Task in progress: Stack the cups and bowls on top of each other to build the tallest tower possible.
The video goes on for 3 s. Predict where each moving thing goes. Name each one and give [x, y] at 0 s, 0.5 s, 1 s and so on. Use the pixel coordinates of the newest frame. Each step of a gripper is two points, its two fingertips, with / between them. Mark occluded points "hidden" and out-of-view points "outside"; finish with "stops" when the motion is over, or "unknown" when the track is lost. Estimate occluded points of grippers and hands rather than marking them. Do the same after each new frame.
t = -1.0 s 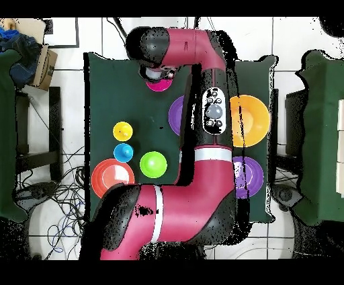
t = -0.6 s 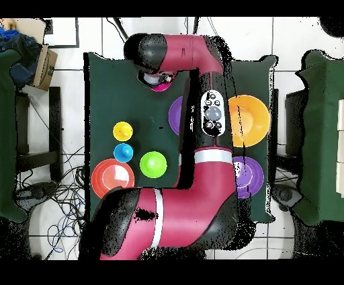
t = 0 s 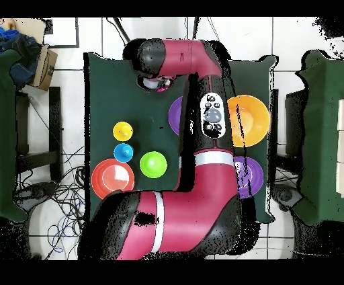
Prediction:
gripper: [154, 81]/[164, 83] [154, 85]/[165, 88] [153, 88]/[164, 91] [153, 88]/[164, 91] [152, 92]/[163, 95] [152, 96]/[163, 99] [153, 98]/[164, 101]

